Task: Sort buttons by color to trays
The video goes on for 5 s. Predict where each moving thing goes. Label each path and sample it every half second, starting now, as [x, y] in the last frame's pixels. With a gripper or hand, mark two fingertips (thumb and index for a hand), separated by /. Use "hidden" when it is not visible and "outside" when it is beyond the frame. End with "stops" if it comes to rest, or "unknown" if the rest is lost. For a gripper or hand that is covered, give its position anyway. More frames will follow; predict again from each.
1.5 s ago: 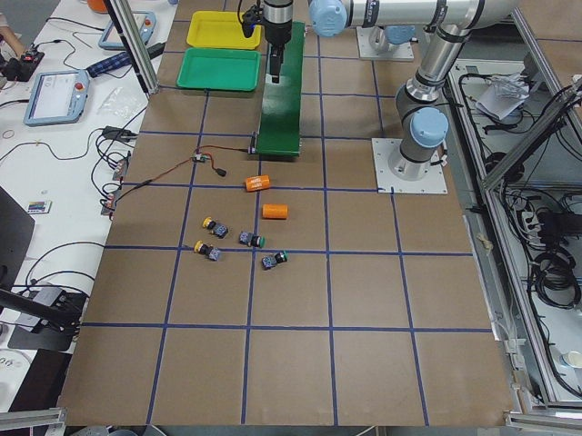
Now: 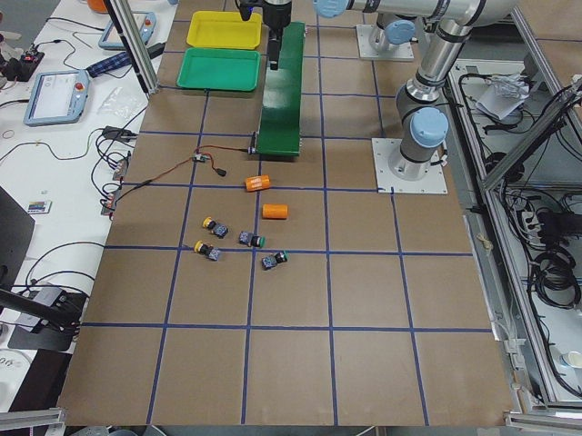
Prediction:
green push button: [275, 260] [275, 260] [275, 260] [275, 260] [275, 260] [275, 260] [275, 260] [275, 260] [275, 260] [274, 257] [271, 214]
robot's left gripper: [276, 70]/[279, 52] [273, 117]/[274, 97] [255, 186]/[259, 162] [245, 235]/[254, 210] [259, 265]/[261, 239] [268, 267]/[268, 242] [270, 269]/[270, 244] [278, 275]/[276, 250] [279, 275]/[278, 253] [280, 262]/[280, 253] [272, 205]/[274, 196]

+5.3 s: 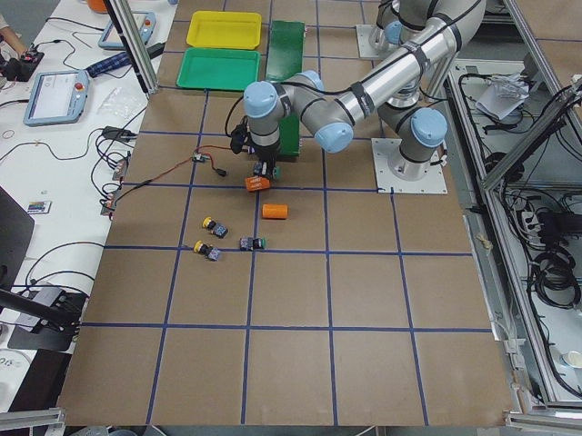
green push button: [266, 171] [268, 149] [271, 129] hidden hidden hidden hidden hidden hidden hidden hidden
orange cylinder with white print: [257, 183] [257, 183] [257, 183] [257, 183] [257, 183] [258, 184] [258, 184] [261, 179] [271, 163] [280, 147] [281, 140]
robot's left gripper: [271, 171]/[273, 164] [269, 141]/[270, 134] [276, 136]/[276, 129] [272, 142]/[273, 125] [248, 166]/[248, 145] [245, 184]/[243, 162] [258, 191]/[252, 171] [261, 190]/[257, 179] [260, 174]/[262, 162] [274, 151]/[285, 144] [279, 135]/[291, 133]

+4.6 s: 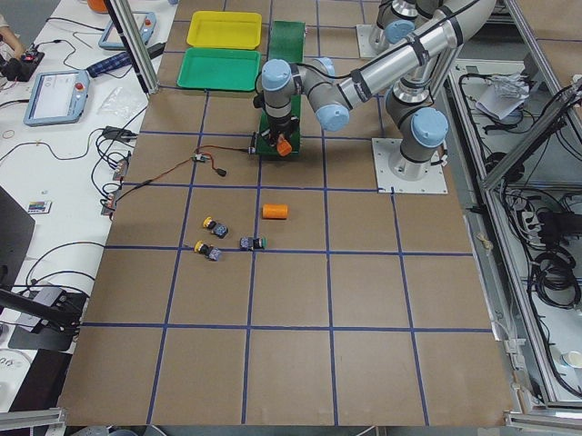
orange cylinder with white print: [282, 144] [281, 139] [280, 133] [279, 128] [277, 124] [276, 120] [276, 117] [277, 114] [277, 111] [277, 109] [277, 106]
yellow push button: [216, 227] [216, 227] [216, 227] [216, 227] [216, 227] [216, 227] [218, 219] [222, 209] [225, 199] [243, 172] [269, 135]
human hand: [24, 54]/[20, 59] [24, 54]/[20, 59] [24, 54]/[20, 59] [23, 55]/[20, 59] [23, 55]/[20, 60] [23, 55]/[19, 60] [23, 55]/[19, 60] [23, 55]/[20, 59] [24, 54]/[20, 59] [26, 51]/[25, 56] [31, 47]/[32, 50]
robot's left gripper: [276, 147]/[287, 141] [279, 135]/[291, 133] [275, 130]/[291, 129] [245, 143]/[269, 137] [216, 188]/[236, 173] [210, 226]/[224, 206] [216, 236]/[226, 214] [222, 233]/[226, 222] [239, 193]/[241, 183] [268, 149]/[269, 140] [281, 133]/[280, 125]
robot's right gripper: outside outside outside outside outside [300, 5]/outside [291, 5]/outside [280, 7]/outside [279, 15]/[280, 4] stops

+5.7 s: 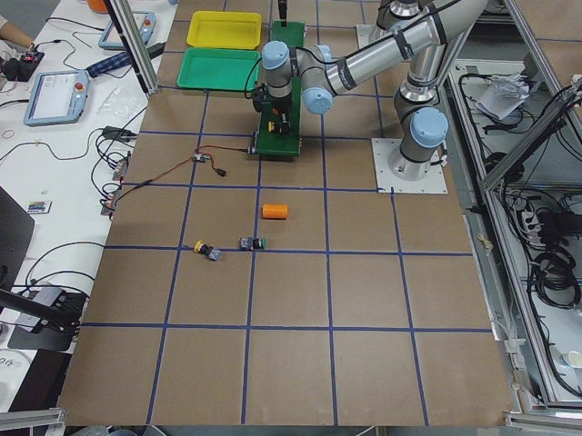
green push button: hidden hidden hidden [278, 70] [279, 67] [275, 63] [259, 57] [244, 51] hidden hidden hidden
yellow push button: [279, 127] [279, 124] [280, 121] [280, 117] [280, 113] [280, 111] hidden hidden hidden hidden hidden
green push button: [253, 243] [253, 243] [253, 243] [253, 243] [253, 243] [254, 233] [257, 198] [261, 163] [268, 141] [273, 128] [275, 129]
human hand: [32, 45]/[34, 49] [32, 46]/[33, 50] [32, 46]/[32, 50] [32, 46]/[32, 51] [32, 44]/[34, 48] [32, 45]/[33, 48] [29, 48]/[28, 52] [25, 51]/[24, 56] [23, 55]/[21, 60] [22, 58]/[20, 63] outside
robot's left gripper: [279, 135]/[278, 118] [260, 176]/[258, 155] [248, 230]/[245, 207] [247, 247]/[243, 224] [254, 254]/[250, 232] [253, 249]/[251, 236] [255, 221]/[252, 210] [265, 169]/[258, 161] [275, 135]/[267, 130] [279, 130]/[273, 123] [280, 135]/[277, 126]
robot's right gripper: [284, 32]/[285, 21] [283, 38]/[284, 26] [288, 46]/[288, 34] [284, 59]/[285, 46] [276, 70]/[279, 57] [279, 69]/[280, 63] [268, 61]/[270, 56] [243, 55]/[244, 49] [239, 59]/[240, 53] [237, 61]/[240, 52] [237, 49]/[240, 37]

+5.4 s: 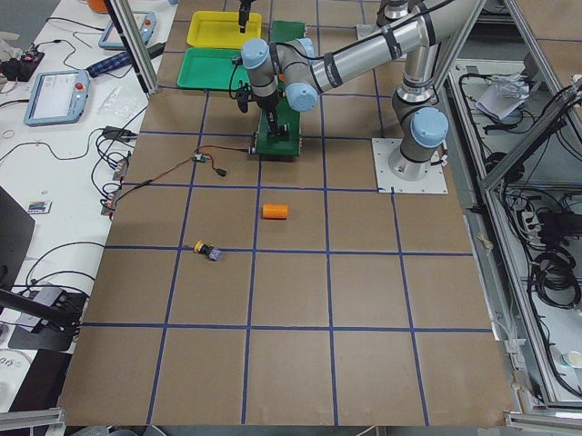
green push button: [277, 131] [278, 126] [278, 122] [279, 119] [279, 116] hidden hidden [280, 107] hidden hidden hidden
plain orange cylinder: [275, 212] [275, 212] [275, 212] [275, 212] [274, 209] [273, 182] [273, 154] [276, 133] [279, 128] [281, 123] [282, 119]
robot's left gripper: [276, 132]/[274, 119] [263, 156]/[261, 134] [262, 204]/[260, 180] [265, 220]/[263, 197] [273, 217]/[272, 202] [271, 198]/[272, 186] [265, 146]/[274, 137] [280, 126]/[292, 121] [278, 121]/[290, 118] [266, 119]/[289, 115] [239, 163]/[260, 150]
robot's right gripper: [243, 34]/[247, 22] [251, 21]/[255, 8] [261, 15]/[265, 1] [263, 16]/[266, 3] [266, 30]/[268, 16] [266, 34]/[267, 20] [266, 35]/[267, 21] [269, 42]/[270, 29] [272, 58]/[273, 44] [279, 68]/[279, 54] [285, 73]/[285, 59]

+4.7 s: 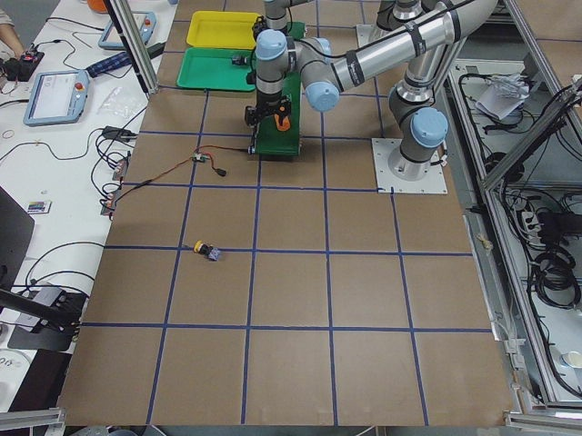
orange cylinder with white print: hidden hidden [286, 41] [286, 39] [287, 37] [287, 35] [287, 33] [287, 31] [287, 29] stops
yellow push button: hidden hidden [272, 49] [255, 29] [242, 15] [243, 19] stops
green push button: hidden hidden [280, 93] [281, 90] [281, 87] [282, 85] [282, 84] hidden hidden hidden [283, 74]
plain orange cylinder: [282, 121] [282, 117] [281, 113] [282, 109] [282, 106] [283, 103] [283, 102] hidden hidden hidden [284, 91]
yellow push button: [207, 251] [207, 251] [207, 251] [207, 251] [214, 237] [230, 201] [246, 172] [262, 151] [278, 129] [280, 125] [280, 123]
robot's left gripper: [255, 133]/[279, 127] [224, 186]/[243, 170] [204, 239]/[216, 217] [210, 260]/[219, 236] [214, 260]/[220, 245] [229, 226]/[231, 215] [261, 171]/[263, 161] [281, 143]/[281, 134] [286, 134]/[285, 125] [272, 115]/[272, 96] [264, 79]/[263, 61]
robot's right gripper: [282, 71]/[282, 56] [285, 71]/[285, 62] [276, 61]/[276, 55] [249, 34]/[250, 28] [240, 17]/[241, 12] [241, 19]/[241, 14] [240, 18]/[241, 7] [246, 6]/outside outside [272, 3]/outside [272, 10]/outside

